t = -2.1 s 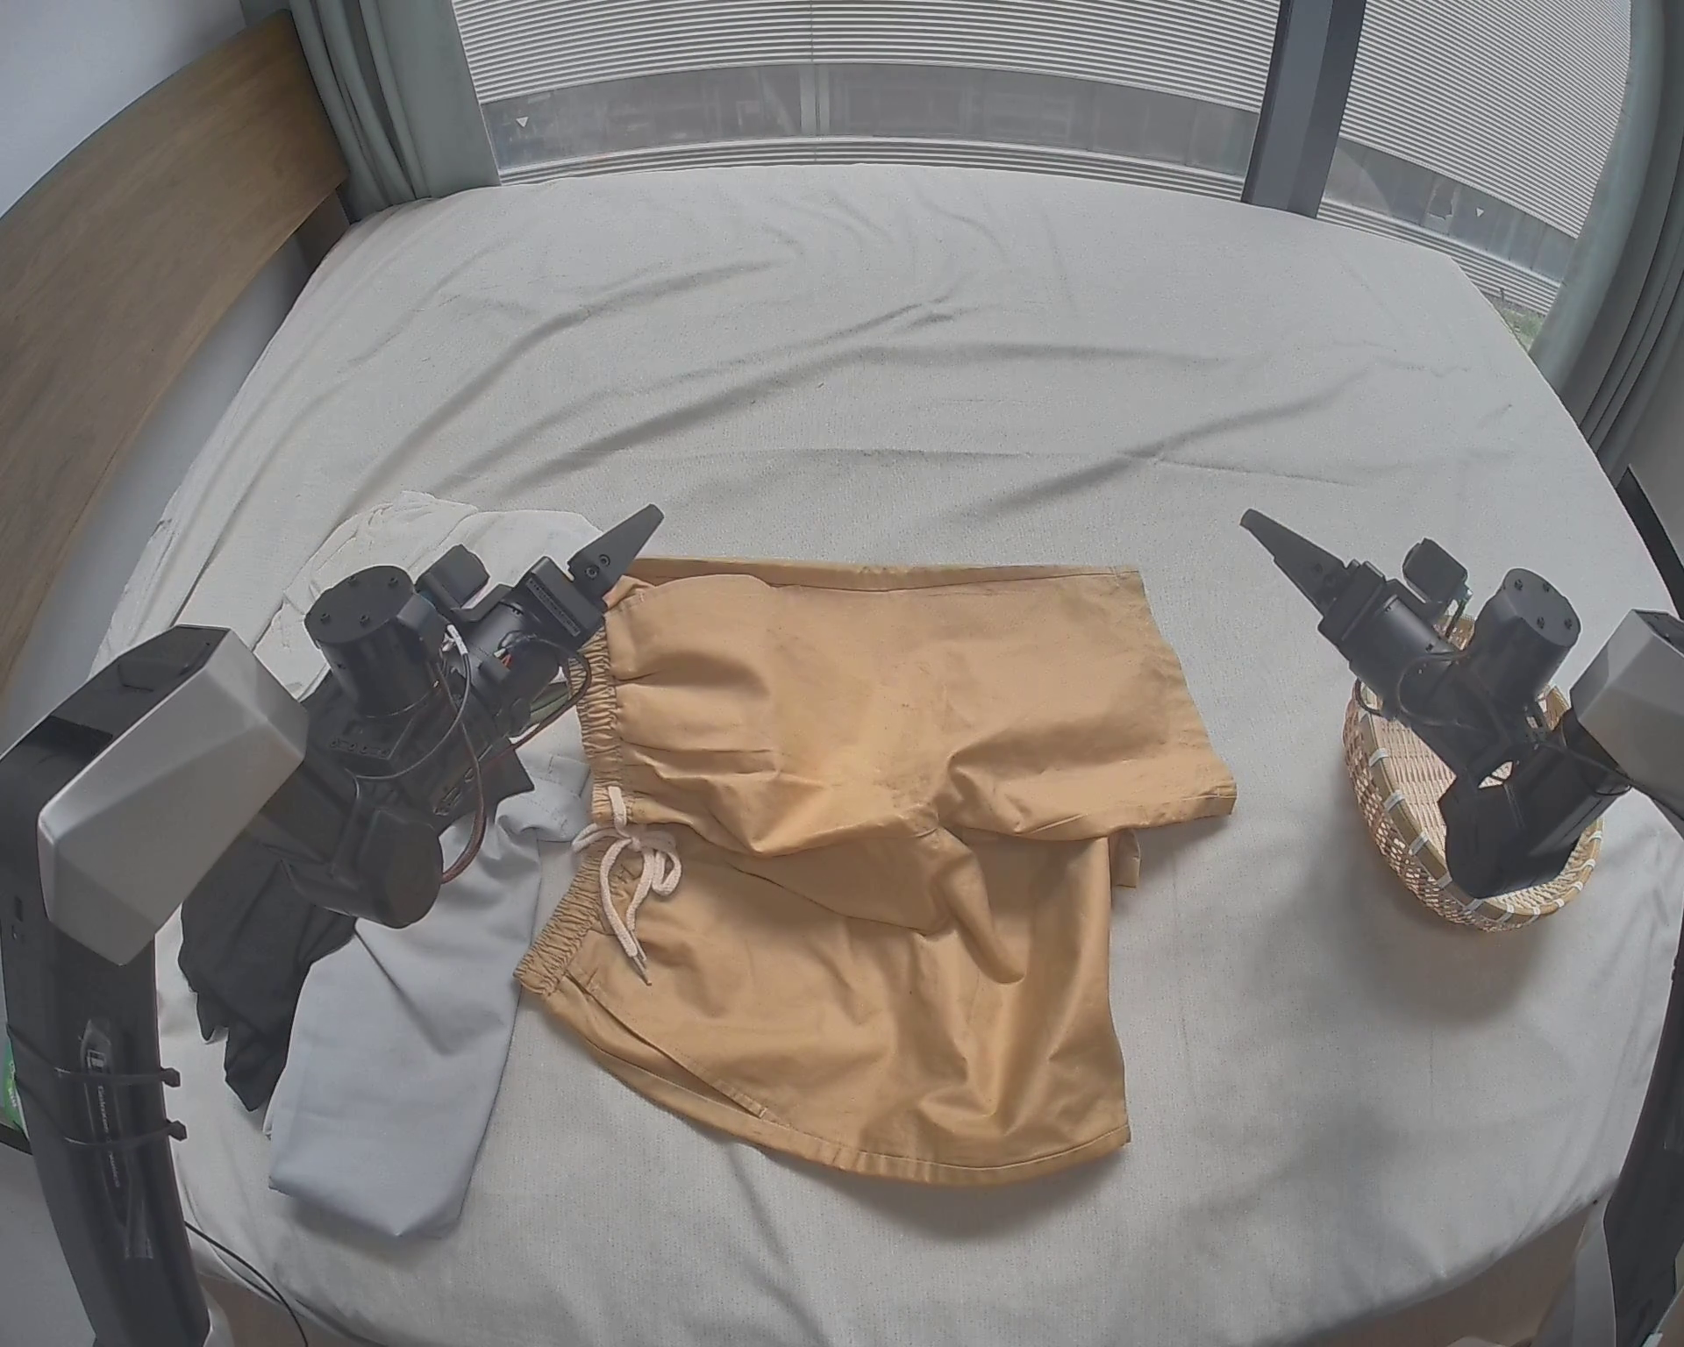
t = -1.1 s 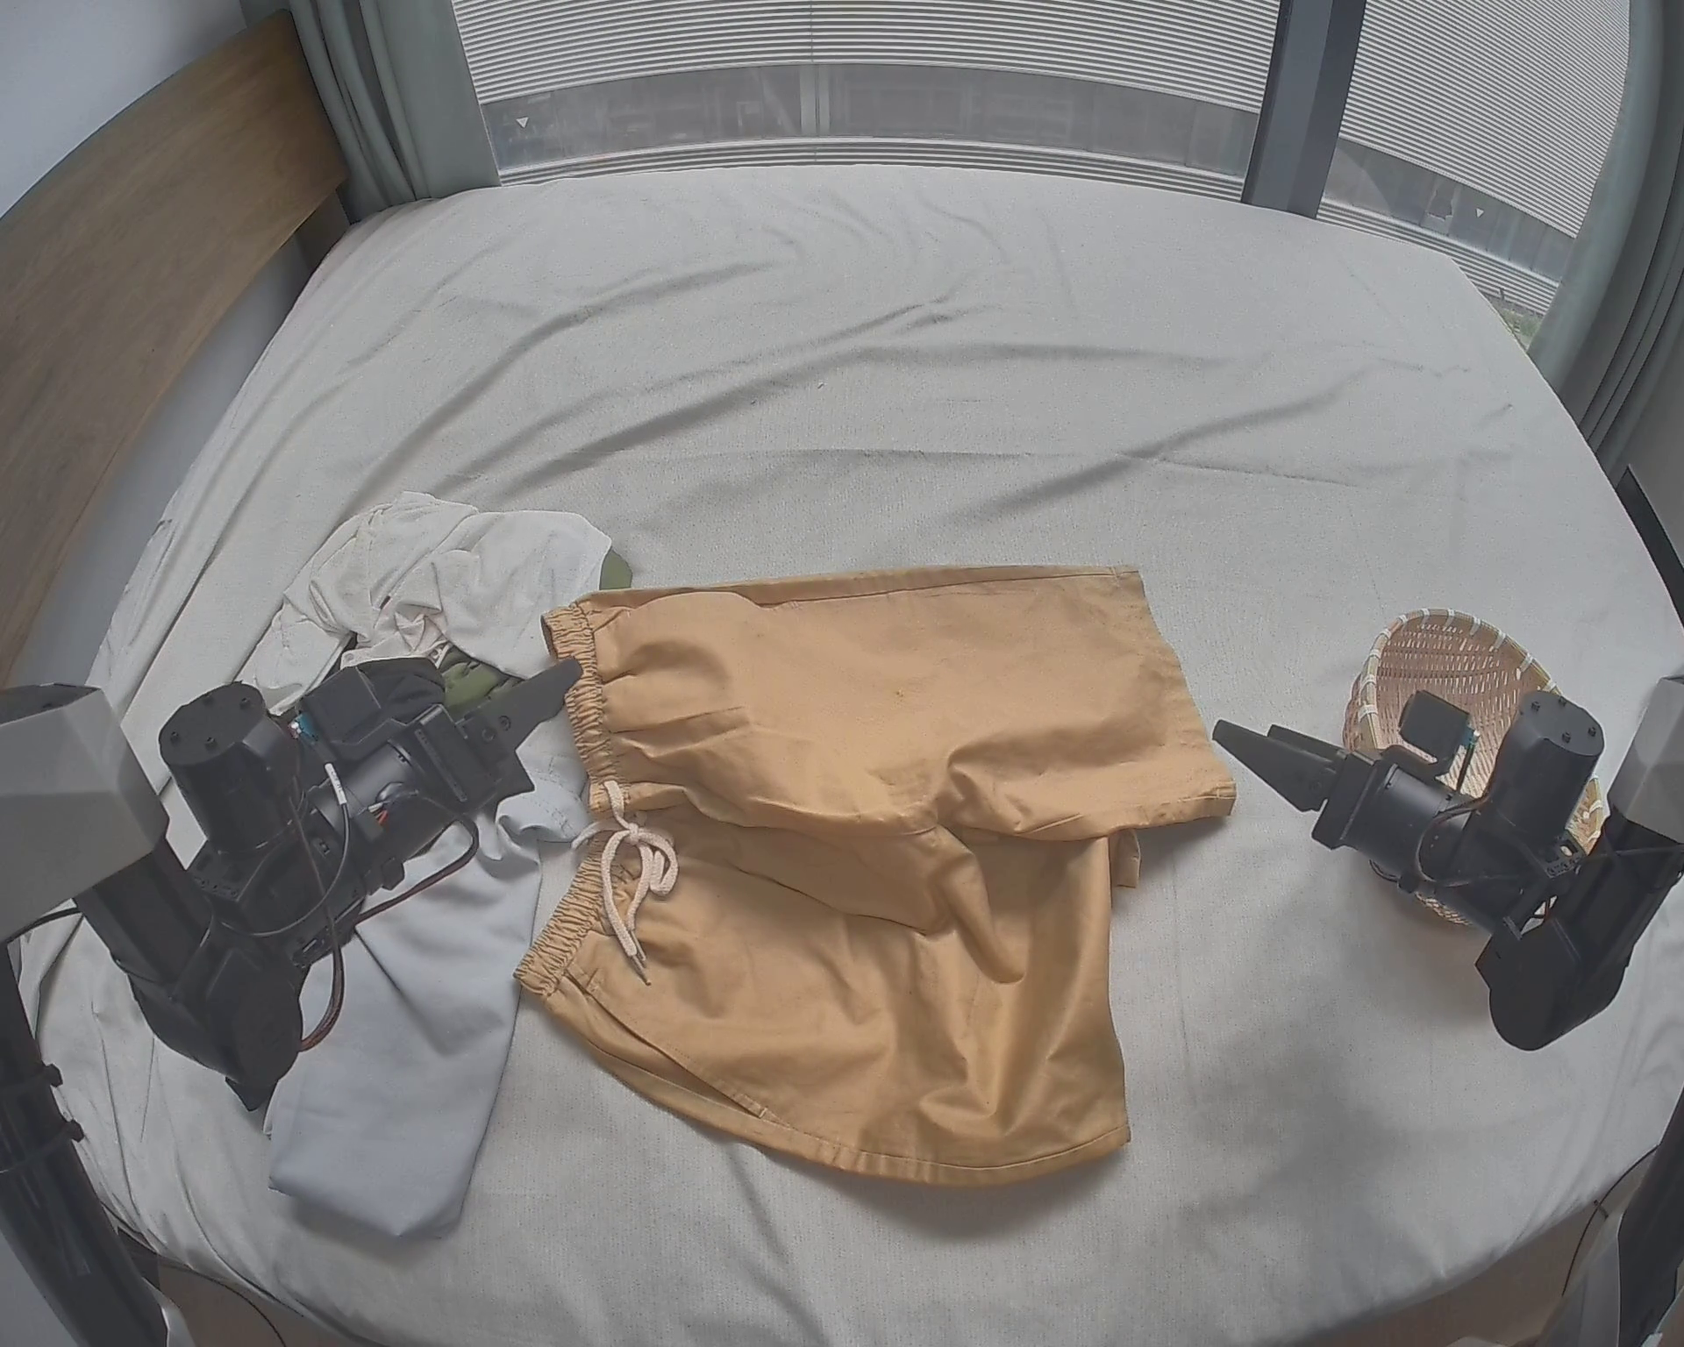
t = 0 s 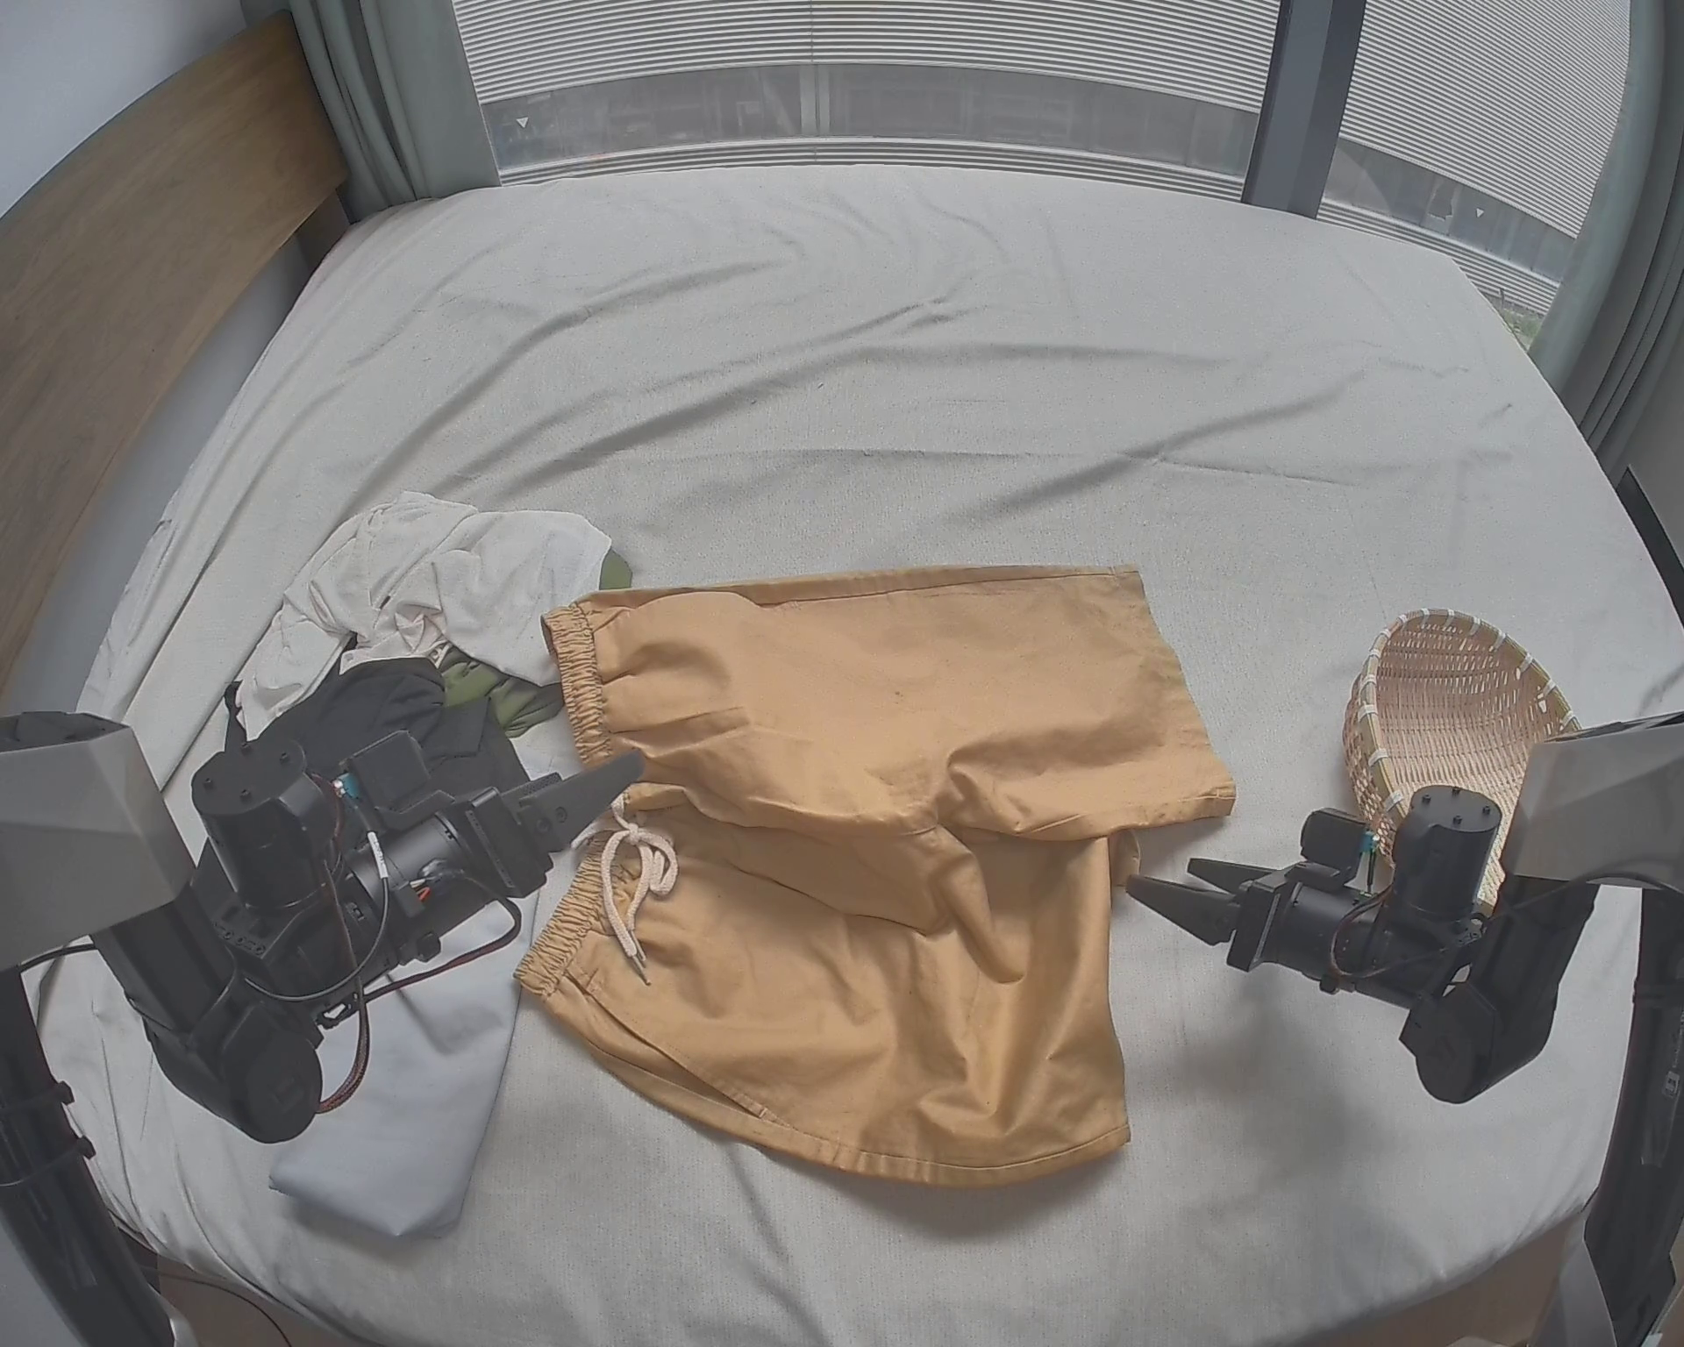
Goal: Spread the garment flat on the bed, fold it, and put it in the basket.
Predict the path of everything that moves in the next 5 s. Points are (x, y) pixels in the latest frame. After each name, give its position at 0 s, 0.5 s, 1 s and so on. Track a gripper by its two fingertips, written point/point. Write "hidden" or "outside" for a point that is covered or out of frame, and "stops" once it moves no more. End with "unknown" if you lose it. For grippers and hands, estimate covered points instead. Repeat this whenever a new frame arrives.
robot's right gripper: (1129, 877)/(1191, 860) (1104, 873)/(1166, 856) (1125, 862)/(1131, 861) (1149, 879)/(1153, 878) (1232, 824)/(1236, 824) (1236, 800)/(1240, 799) (1205, 843)/(1263, 836) (1141, 935)/(1201, 921) (1093, 983)/(1152, 969) (1117, 1010)/(1167, 996) (1203, 1017)/(1241, 1000)

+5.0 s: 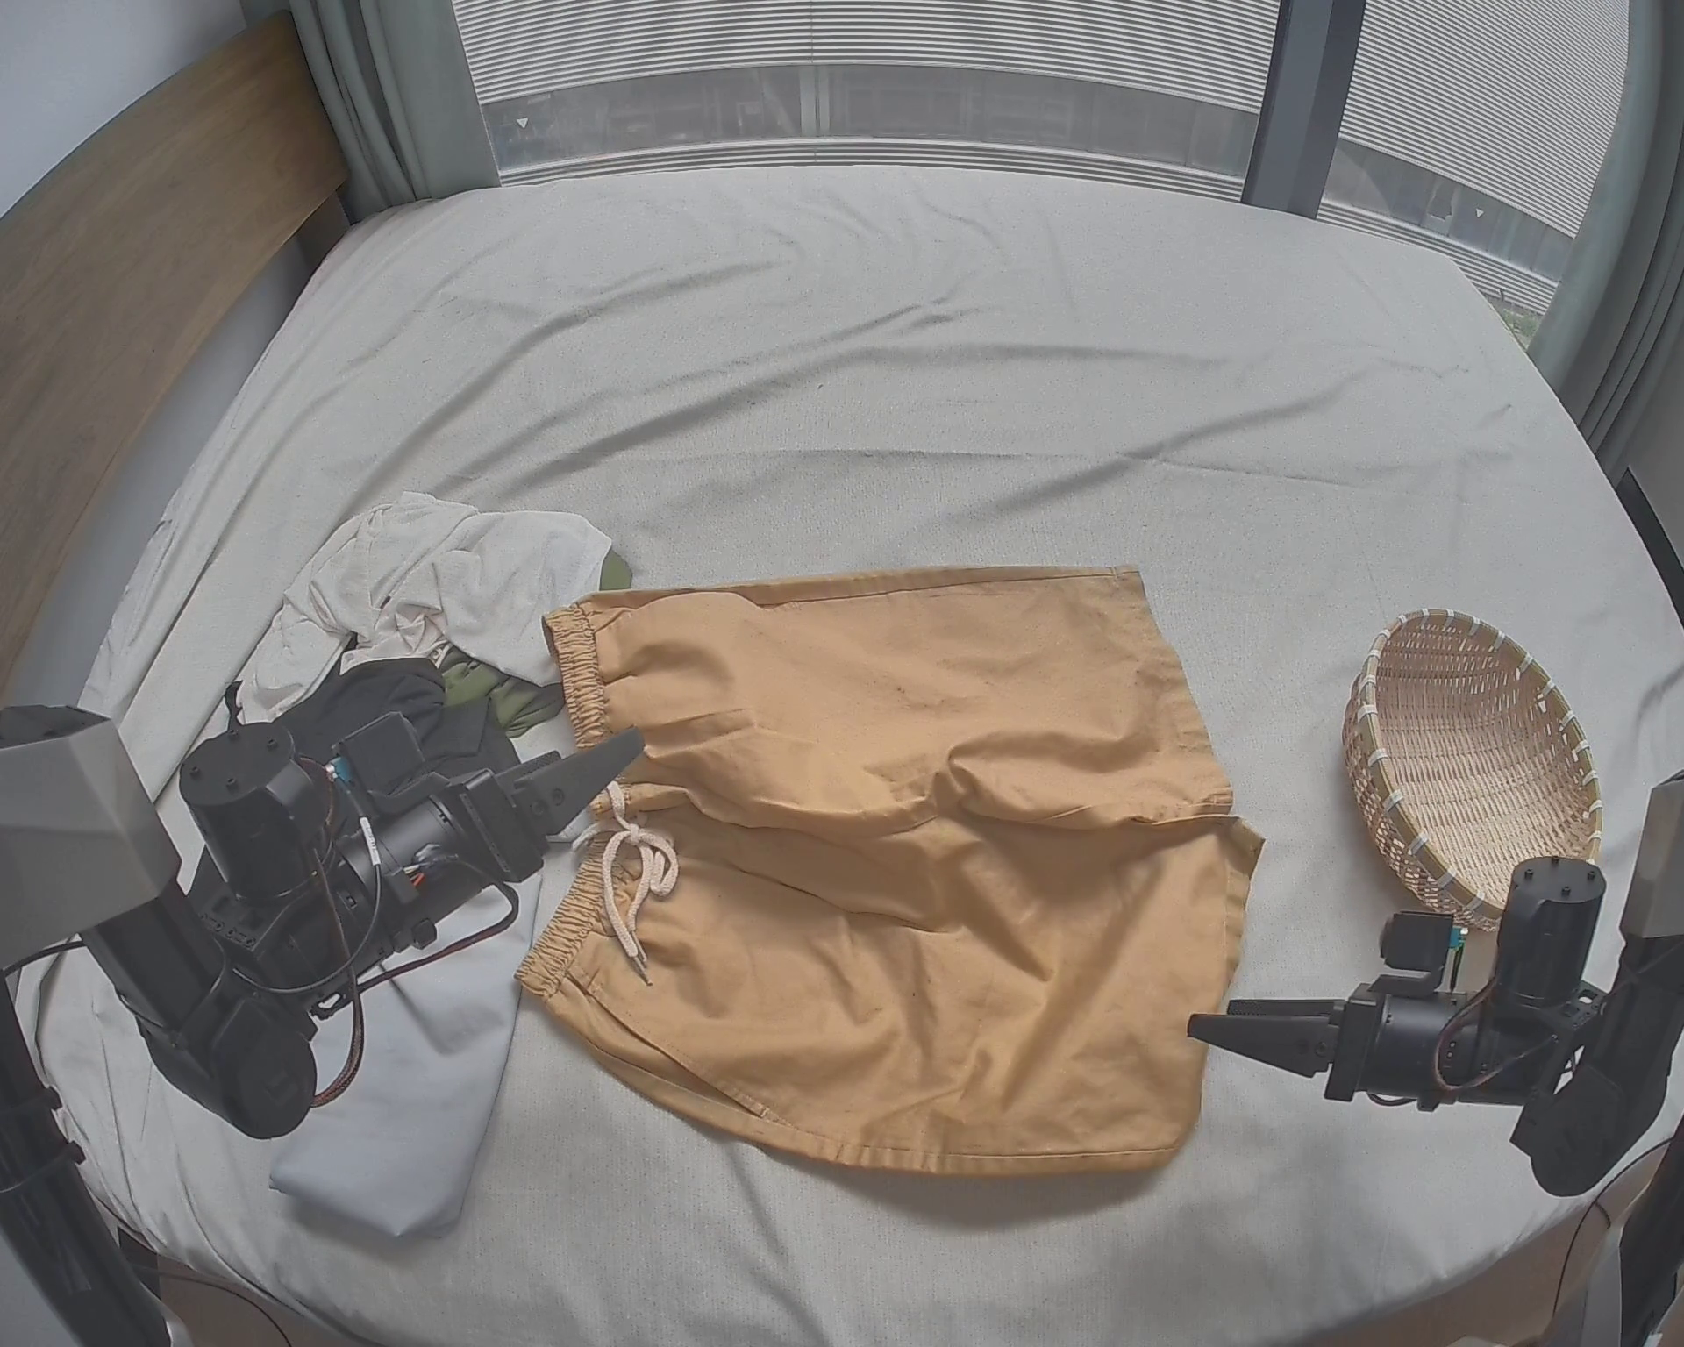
robot's left gripper: (557, 756)/(634, 738) (558, 757)/(635, 739) (563, 760)/(641, 743) (560, 756)/(637, 738) (560, 772)/(637, 754) (521, 914)/(598, 895) (496, 979)/(572, 953) (507, 977)/(581, 948) (549, 970)/(555, 968) (550, 961)/(556, 959) (558, 955)/(564, 953)
robot's right gripper: (1203, 1017)/(1241, 1000) (1229, 1035)/(1279, 1012) (1166, 1128)/(1222, 1102) (1125, 1155)/(1182, 1121) (1179, 1063)/(1227, 1041) (1255, 999)/(1304, 983) (1249, 997)/(1302, 978) (1240, 1002)/(1293, 980) (1232, 1024)/(1289, 997) (1171, 1127)/(1249, 1096) (1146, 1137)/(1226, 1104)

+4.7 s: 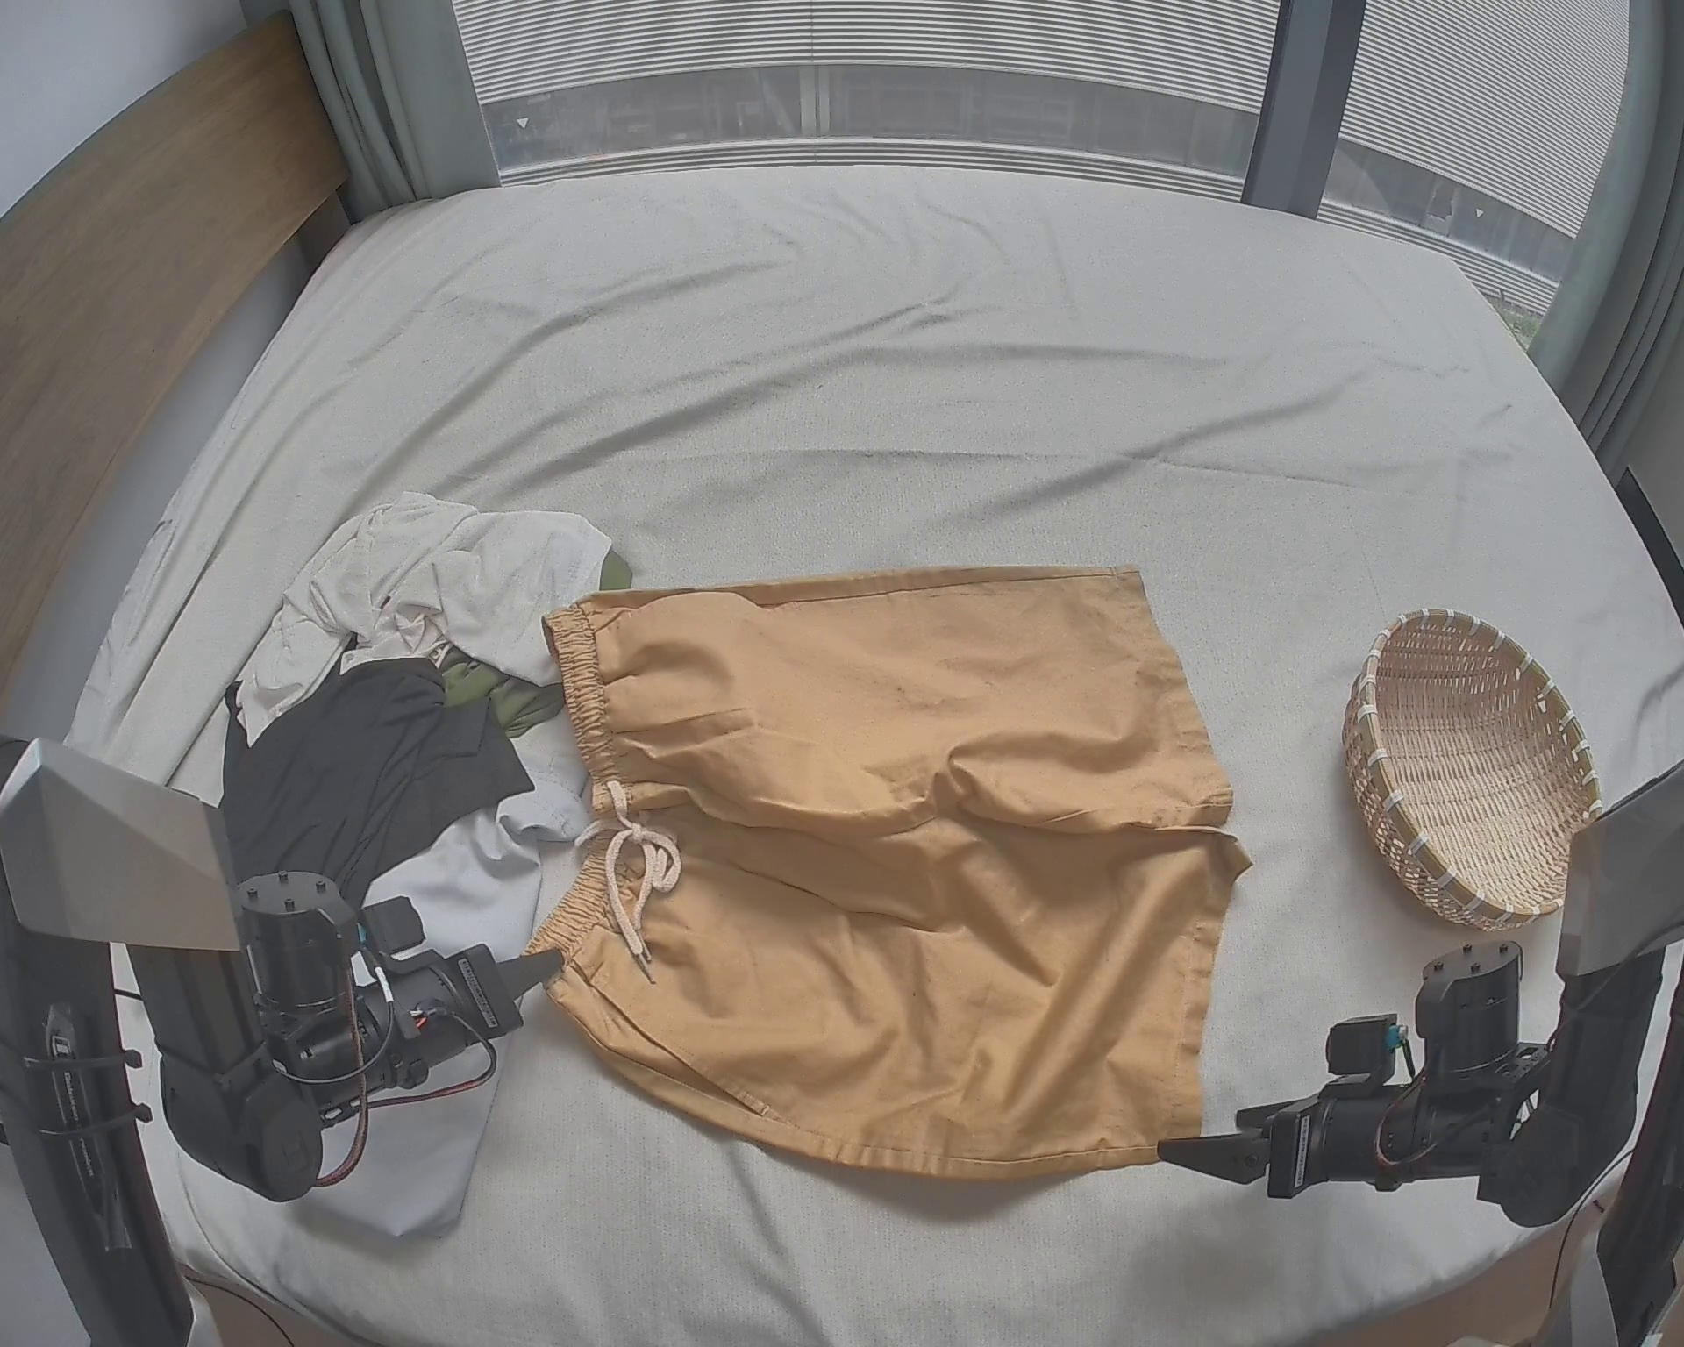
tan drawstring shorts: (895, 860) (895, 860) (896, 860) (902, 867) (914, 881) (919, 896) (920, 913) (919, 921) (910, 884) (904, 844) (912, 814)
robot's left gripper: (553, 957)/(559, 955) (558, 954)/(564, 952) (557, 953)/(563, 951) (565, 985)/(571, 983) (545, 1052)/(550, 1051) (547, 1103)/(553, 1103) (531, 1134)/(537, 1135) (530, 1097)/(536, 1099) (518, 995)/(523, 996) (507, 905)/(511, 905) (502, 876)/(506, 875)
robot's right gripper: (1163, 1142)/(1241, 1110) (1134, 1149)/(1216, 1117) (1166, 1134)/(1171, 1133) (1201, 1103)/(1205, 1102) (1238, 1130)/(1243, 1129) (1250, 1159)/(1255, 1157) (1262, 1191)/(1267, 1189) (1259, 1147)/(1264, 1145) (1268, 929)/(1272, 928) (1288, 794)/(1291, 794) (1316, 717)/(1318, 718)

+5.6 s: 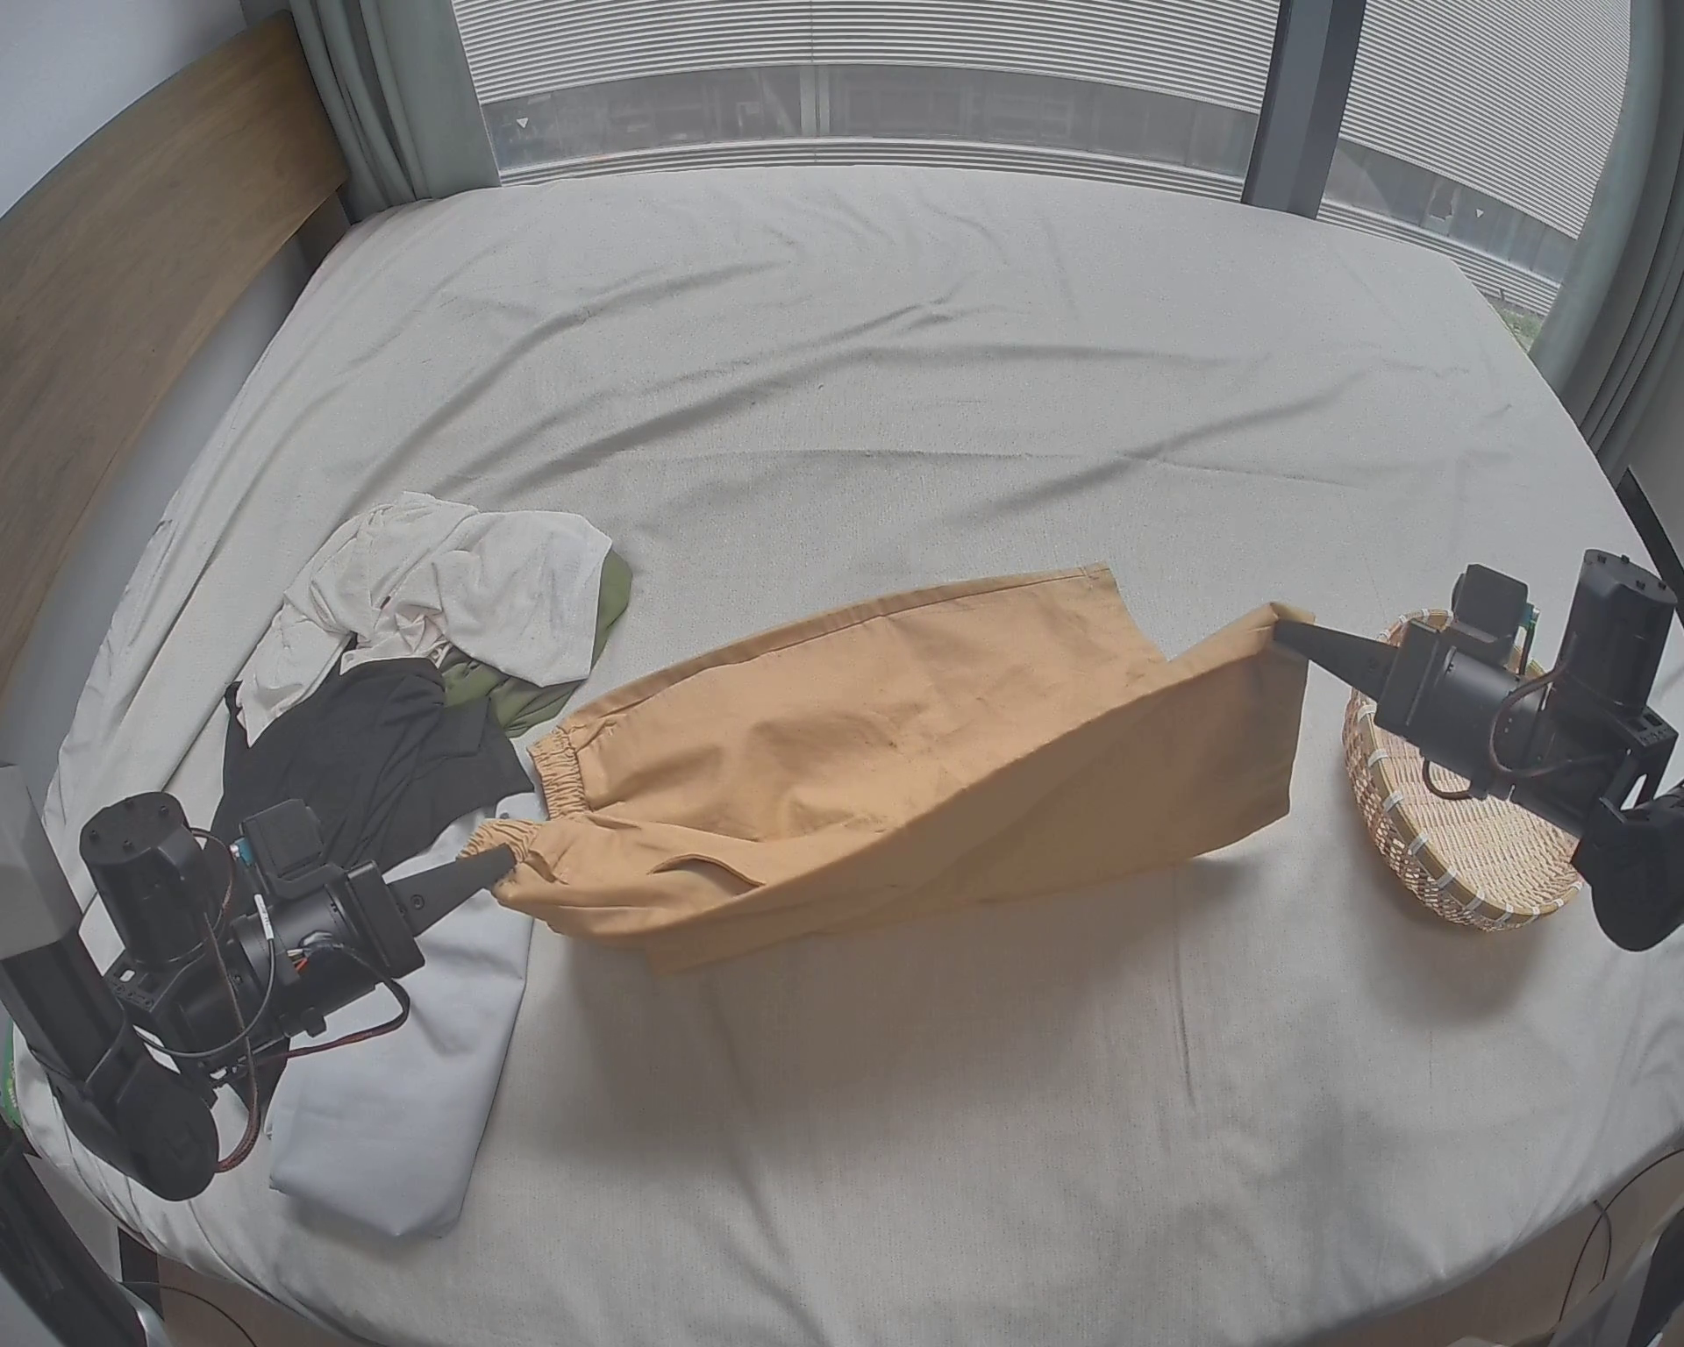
tan drawstring shorts: (921, 779) (924, 763) (920, 758) (915, 752) (905, 748) (892, 752) stops
robot's left gripper: (501, 853)/(505, 851) (500, 823)/(504, 819) (503, 800)/(507, 796) (510, 785)/(515, 780) (522, 767)/(526, 762) (498, 777)/(540, 722) (491, 772)/(544, 704) (524, 798)/(579, 741) (539, 854)/(605, 825) stops
robot's right gripper: (1282, 616)/(1285, 618) (1247, 568)/(1250, 570) (1212, 531)/(1216, 533) (1187, 533)/(1190, 535) (1167, 535)/(1170, 536) (1155, 521)/(1181, 535) (1124, 520)/(1193, 550) (1157, 605)/(1222, 636) (1196, 738)/(1257, 774) (1170, 805)/(1236, 846) (1131, 798)/(1199, 842)

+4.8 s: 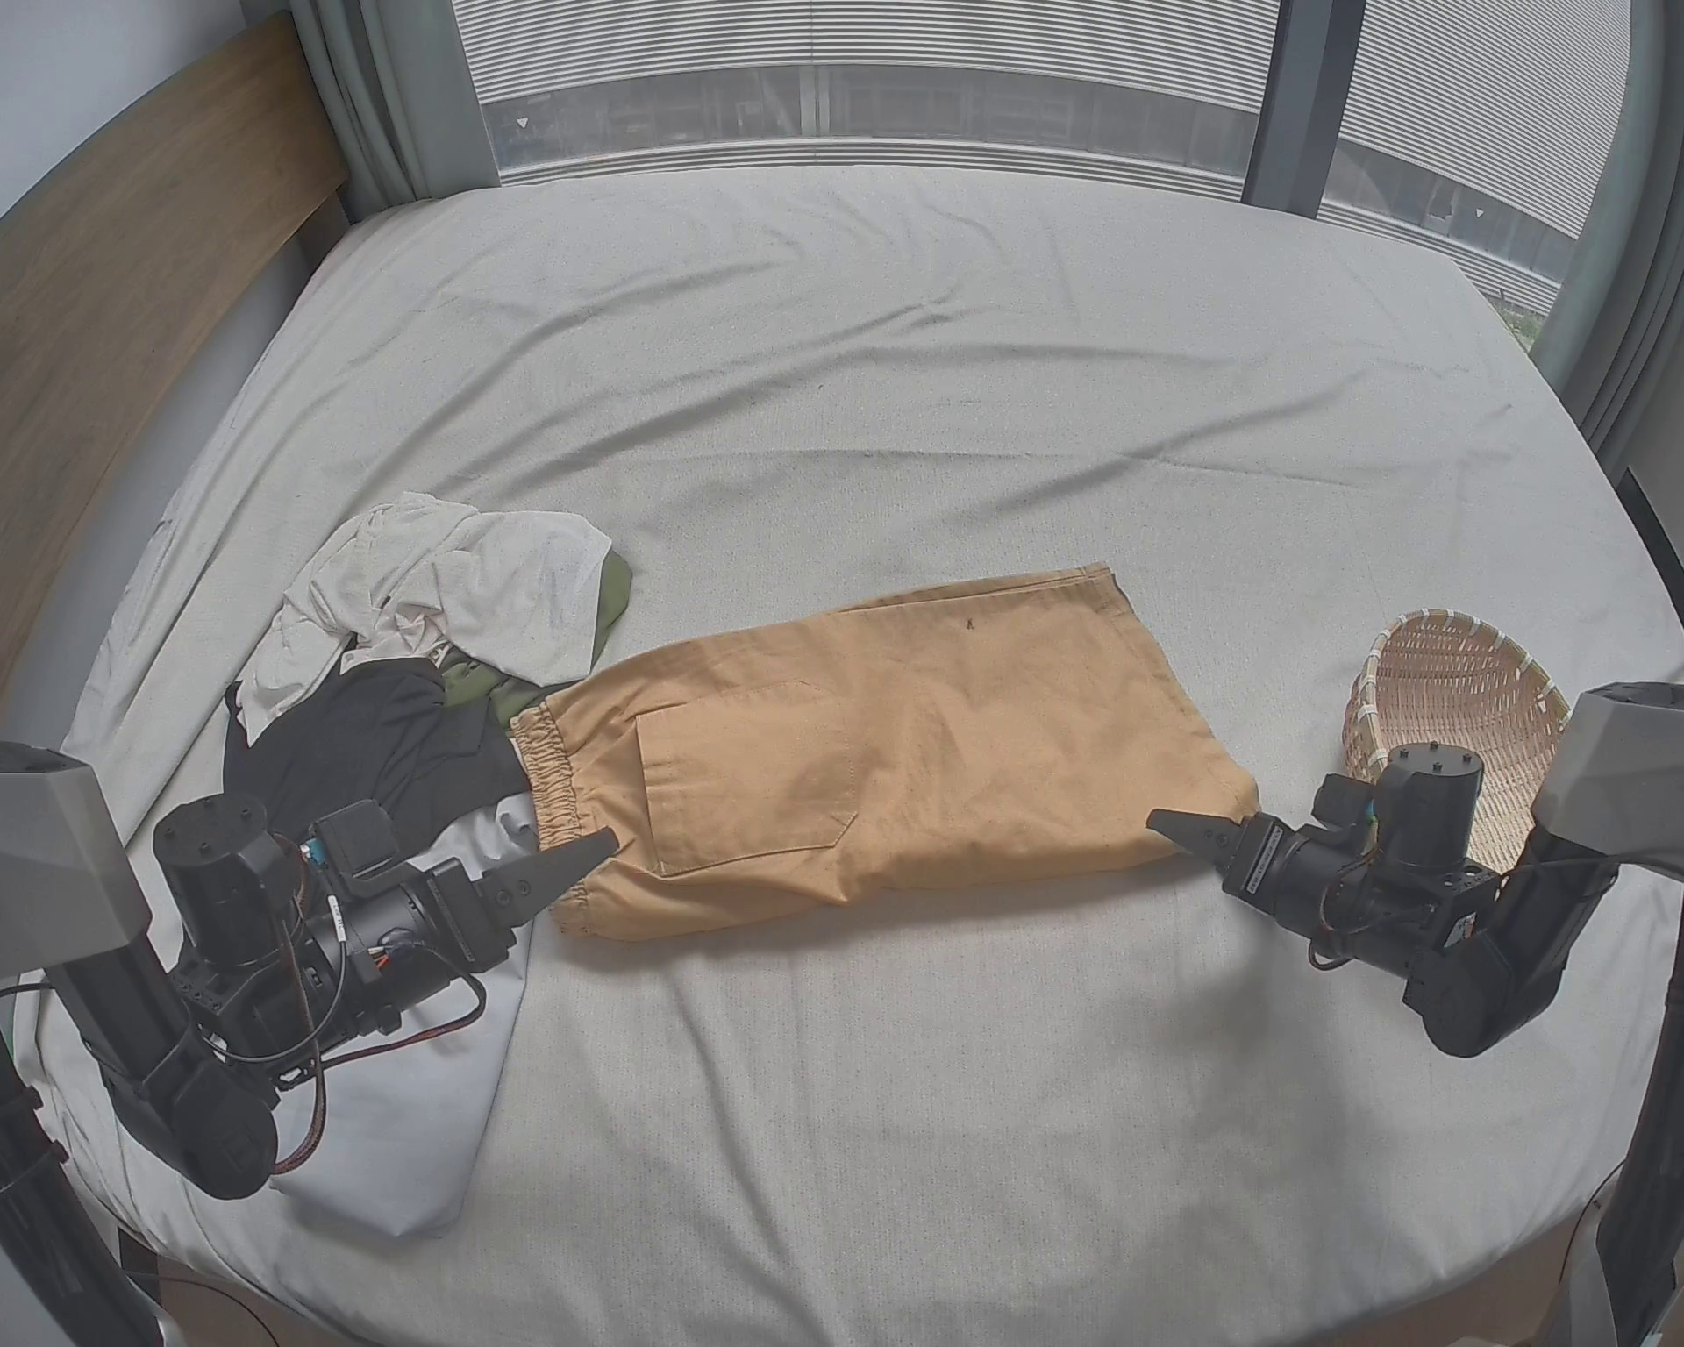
tan drawstring shorts: (889, 752) (889, 752) (889, 752) (891, 755) (908, 769) (947, 796) (967, 813) stops
robot's left gripper: (539, 863)/(608, 839) (538, 862)/(607, 837) (537, 860)/(605, 834) (540, 868)/(608, 843) (546, 885)/(616, 859) (542, 887)/(611, 859) (555, 912)/(626, 884) (571, 918)/(645, 890) (607, 898)/(681, 872) (617, 884)/(691, 858) (634, 878)/(698, 856)
robot's right gripper: (1152, 810)/(1221, 852) (1113, 770)/(1181, 816) (1089, 749)/(1152, 797) (1109, 793)/(1114, 797) (1152, 831)/(1158, 834) (1204, 871)/(1210, 873) (1213, 879)/(1228, 885) (1166, 868)/(1243, 895) (1221, 758)/(1285, 788) (1244, 670)/(1301, 709) (1192, 617)/(1252, 658)

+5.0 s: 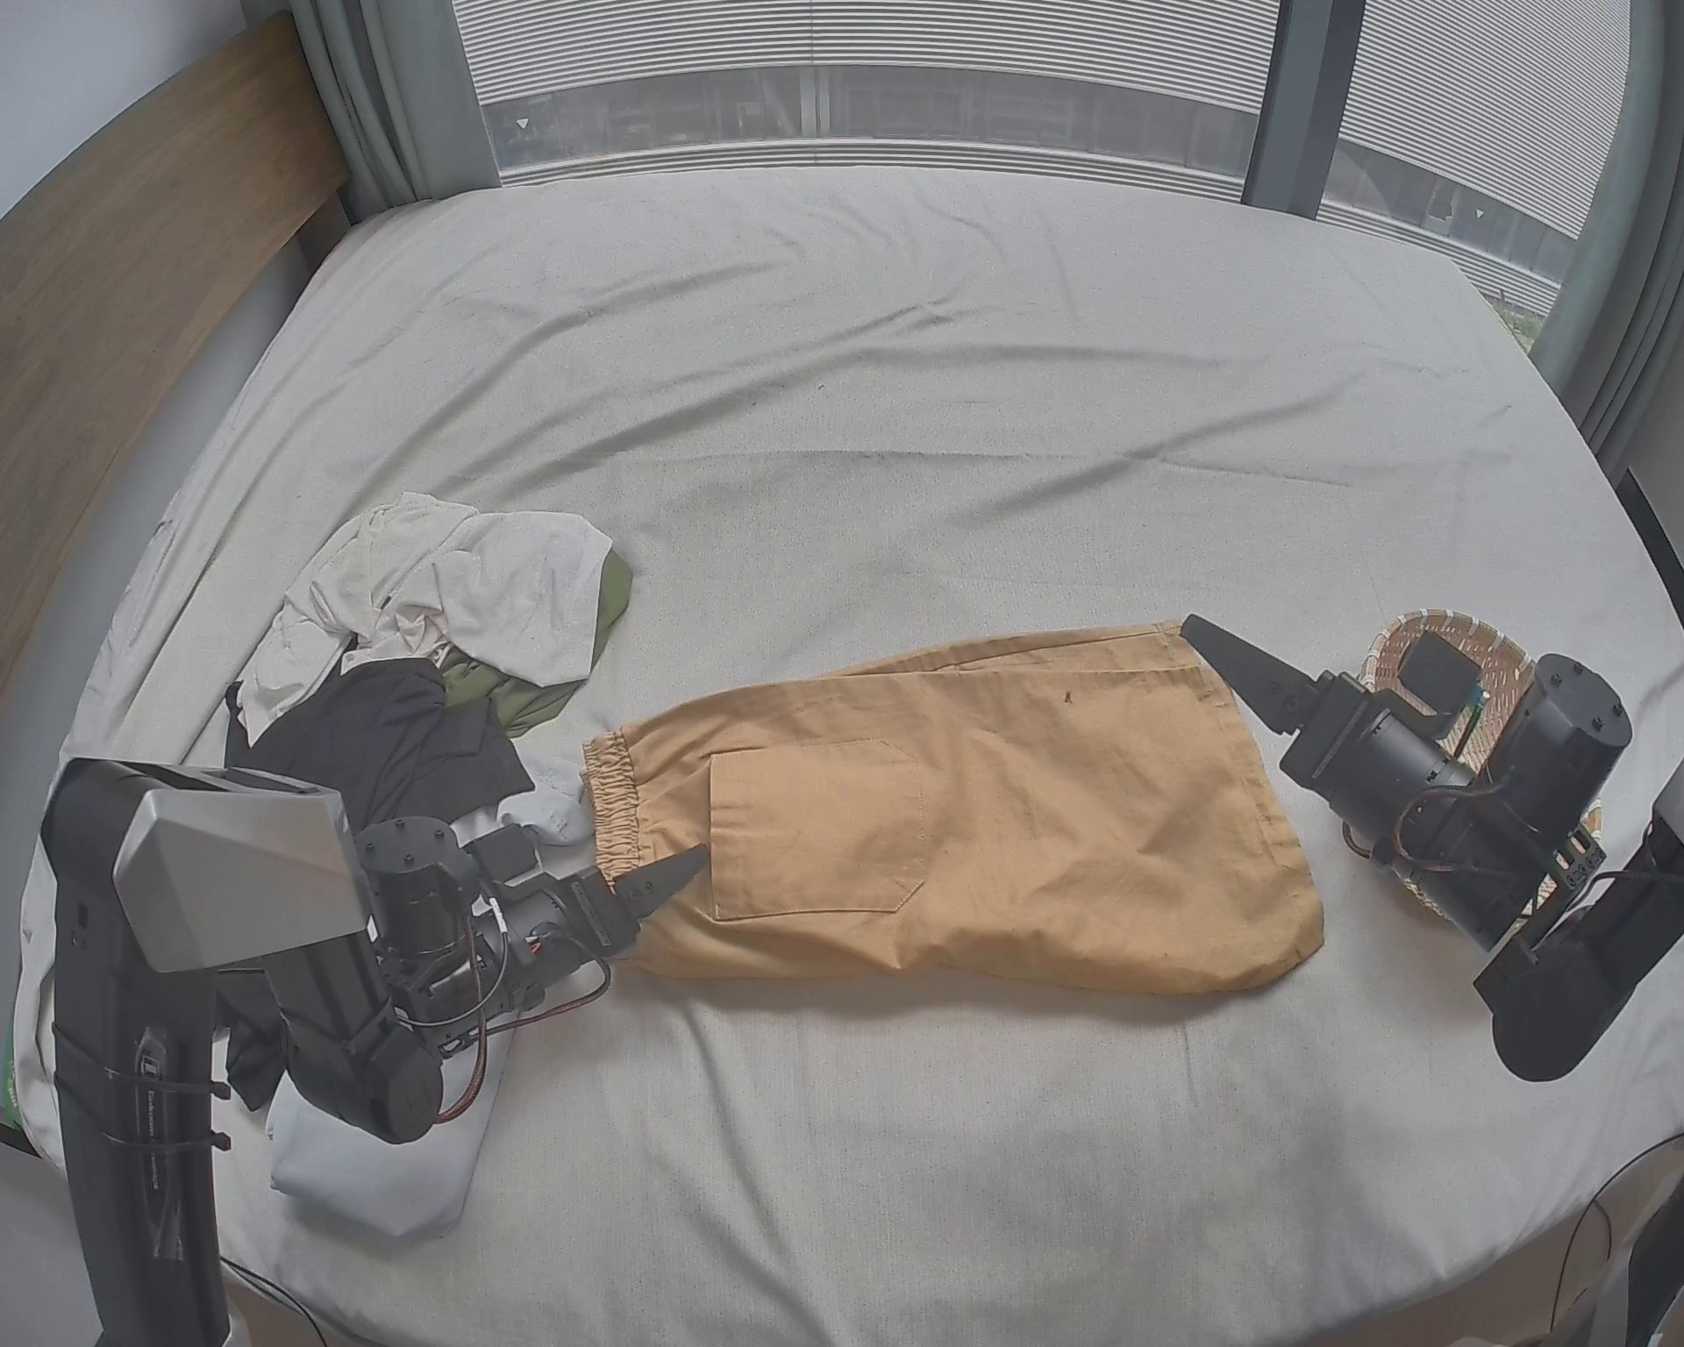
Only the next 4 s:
tan drawstring shorts: (966, 821) (933, 830) (900, 839) (863, 850) (834, 858) (898, 852) (959, 838) (990, 844) (995, 856)
robot's left gripper: (634, 878)/(698, 856) (627, 837)/(637, 831) (563, 868)/(571, 862) (490, 872)/(497, 865) (511, 842)/(519, 836) (671, 792)/(681, 788) (839, 748)/(851, 746) (950, 757)/(962, 756) (999, 794)/(1012, 793)
robot's right gripper: (1192, 617)/(1252, 658) (1192, 632)/(1244, 663) (1189, 658)/(1243, 689) (1180, 682)/(1236, 711) stops

